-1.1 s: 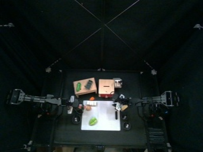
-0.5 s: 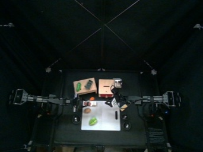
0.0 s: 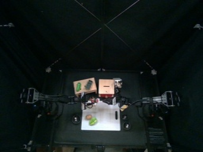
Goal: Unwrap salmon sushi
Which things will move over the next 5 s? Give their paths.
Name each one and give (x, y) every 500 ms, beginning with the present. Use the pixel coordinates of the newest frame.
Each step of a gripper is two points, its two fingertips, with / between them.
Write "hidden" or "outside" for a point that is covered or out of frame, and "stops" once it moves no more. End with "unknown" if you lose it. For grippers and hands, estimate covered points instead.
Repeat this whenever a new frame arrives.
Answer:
salmon sushi piece: (95, 101) (98, 100) (100, 100) stops
black seaweed wrap: (96, 101) (98, 100) (101, 100) (101, 99) (101, 99) (101, 99) (101, 99) (101, 100) (102, 100) (103, 100) (105, 100)
robot's left gripper: (95, 98)/(95, 104) (97, 97)/(97, 104) (100, 96)/(100, 103) (100, 96)/(100, 103) (100, 97)/(100, 103) (100, 97)/(100, 103) (100, 97)/(100, 103) (99, 97)/(99, 103) stops
robot's right gripper: (103, 103)/(105, 102) (101, 103)/(104, 102) (100, 102)/(102, 101) (99, 101)/(102, 100) (99, 100)/(102, 99) (99, 100)/(102, 99) (100, 101)/(102, 100) (100, 101)/(102, 100) (100, 101)/(102, 100) (101, 101)/(104, 100) (104, 101)/(106, 100)

